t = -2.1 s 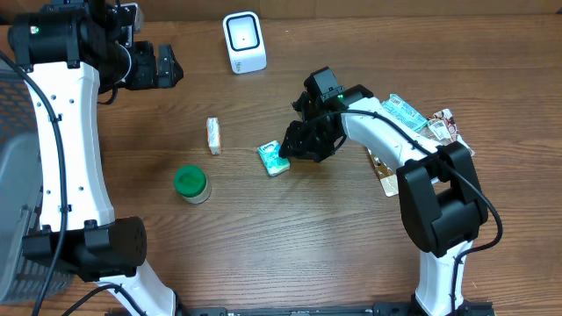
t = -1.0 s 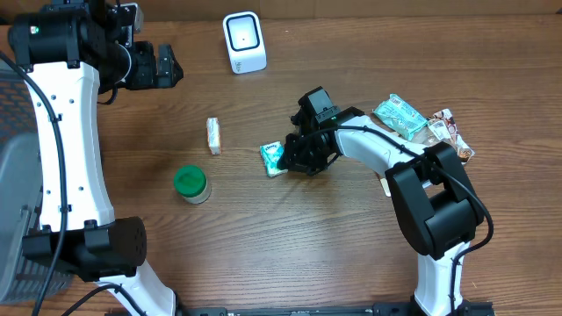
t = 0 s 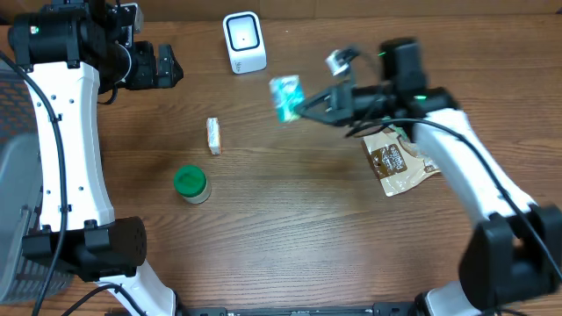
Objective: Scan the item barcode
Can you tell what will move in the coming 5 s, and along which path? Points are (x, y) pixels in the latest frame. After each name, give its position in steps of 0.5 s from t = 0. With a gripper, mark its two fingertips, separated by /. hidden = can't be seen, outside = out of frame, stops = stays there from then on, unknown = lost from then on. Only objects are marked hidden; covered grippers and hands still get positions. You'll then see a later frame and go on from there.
teal tissue pack: (287, 97) (306, 77) (307, 72) (307, 85) (307, 107) (265, 7) (255, 20) (253, 21) (249, 19) hidden (309, 37)
robot's right gripper: (300, 110)/(300, 110) (318, 92)/(318, 92) (318, 91)/(318, 91) (315, 98)/(315, 98) (314, 115)/(314, 115) (277, 17)/(277, 17) (267, 30)/(267, 30) (263, 31)/(264, 31) (259, 29)/(259, 29) (262, 42)/(262, 42) (352, 62)/(352, 62)

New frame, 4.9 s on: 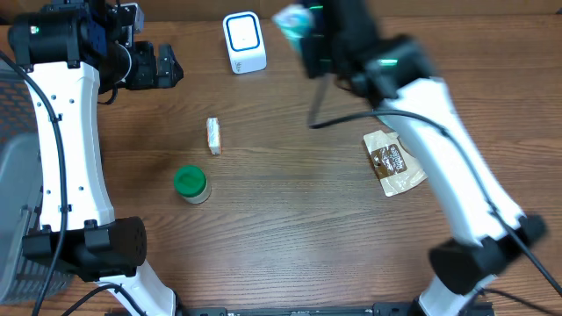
teal tissue pack: (296, 25) (360, 89) (423, 154) (428, 156) (431, 160) (433, 157) (432, 158) (432, 158) hidden hidden (432, 158)
orange tissue pack: (213, 136) (213, 136) (213, 136) (213, 136) (213, 136) (213, 136) (214, 137) (219, 139) (252, 154) (267, 172) (272, 167)
robot's right gripper: (321, 47)/(321, 47) (424, 113)/(424, 113) (423, 151)/(434, 157) (412, 135)/(431, 144) (308, 103)/(326, 105) (223, 130)/(240, 128) (210, 133)/(226, 130) (222, 136)/(222, 136) (259, 153)/(259, 153) (275, 161)/(285, 160) (307, 145)/(318, 144)

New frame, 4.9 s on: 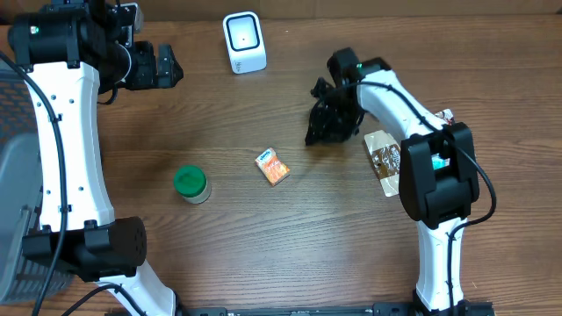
orange tissue pack: (272, 167) (272, 167) (276, 167) (298, 116) (320, 83) (313, 63) (286, 44) (260, 25) (253, 26) (253, 30) hidden
robot's right gripper: (309, 142)/(320, 141) (285, 165)/(299, 162) (288, 171)/(288, 171) (295, 142)/(295, 142) (337, 93)/(337, 93) (338, 92)/(338, 92) (310, 94)/(310, 94) (268, 23)/(268, 23) (264, 37)/(264, 37) (262, 36)/(262, 35) (261, 51)/(261, 51)

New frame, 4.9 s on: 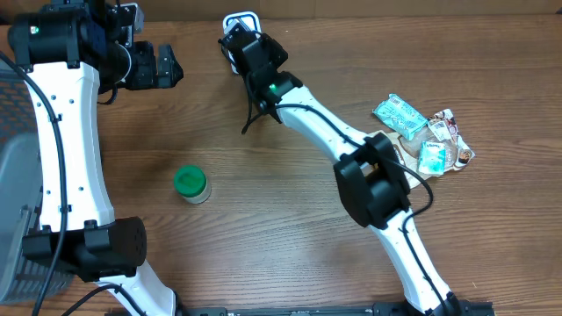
orange tissue pack: hidden hidden (368, 105) (384, 128) (401, 151) (407, 161) stops
robot's left gripper: (126, 81)/(175, 75) (126, 81)/(175, 75) (126, 81)/(175, 75) (126, 81)/(175, 75) (126, 81)/(175, 75) (126, 81)/(175, 75) (126, 77)/(175, 71) (139, 79)/(171, 70) (108, 111)/(130, 103) (98, 131)/(107, 126) (112, 137)/(113, 137)
robot's right gripper: (262, 47)/(263, 47) (310, 74)/(310, 74) (392, 121)/(392, 121) (408, 141)/(427, 148) (343, 114)/(364, 119) (263, 143)/(299, 136) (319, 132)/(358, 131) stops

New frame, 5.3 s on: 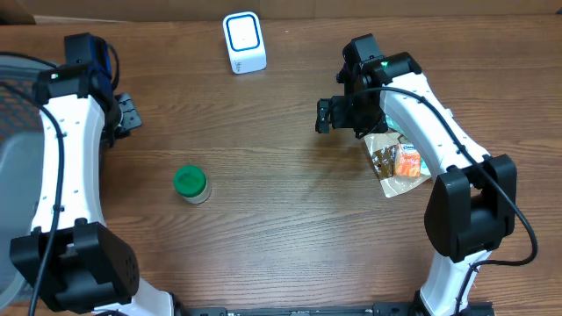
jar with green lid: (192, 184) (192, 184) (192, 184) (192, 184) (202, 187) (207, 193) (209, 195) (215, 196) (231, 198) (240, 201) (240, 201)
robot's left gripper: (121, 136)/(121, 136) (131, 136)/(131, 136) (135, 146)/(136, 146) (156, 166)/(156, 166) (186, 170)/(186, 170) (206, 173)/(206, 173) (181, 185)/(181, 185) (187, 198)/(187, 198) (224, 187)/(224, 187) (206, 170)/(206, 170) (144, 103)/(184, 88)
robot's right gripper: (320, 130)/(359, 130) (320, 131)/(359, 129) (320, 131)/(359, 129) (319, 130)/(358, 128) (319, 129)/(358, 127) (319, 129)/(358, 128) (319, 129)/(358, 128) (319, 129)/(358, 127) (319, 130)/(358, 128) (317, 131)/(355, 129) (263, 158)/(298, 140)

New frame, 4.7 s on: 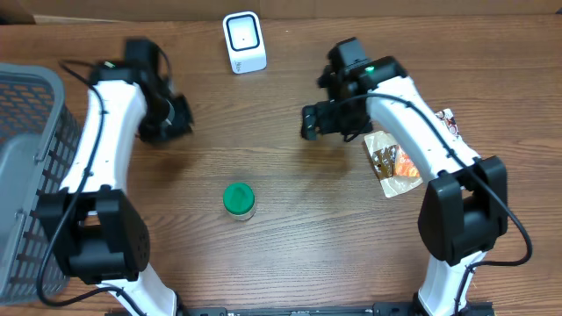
jar with green lid: (240, 201) (240, 201) (240, 201) (240, 201) (240, 201) (245, 191) (265, 166) (280, 156) (289, 150) stops
robot's left gripper: (178, 128)/(183, 125) (140, 103)/(182, 88) stops
robot's right gripper: (301, 139)/(338, 132) (243, 175)/(275, 149) (223, 206)/(246, 170) (225, 212)/(246, 180) (228, 212)/(248, 184) (236, 194)/(255, 179) (267, 149)/(290, 154) (280, 136)/(311, 153) (276, 138)/(313, 120) (275, 156)/(301, 126) (280, 156)/(302, 131)

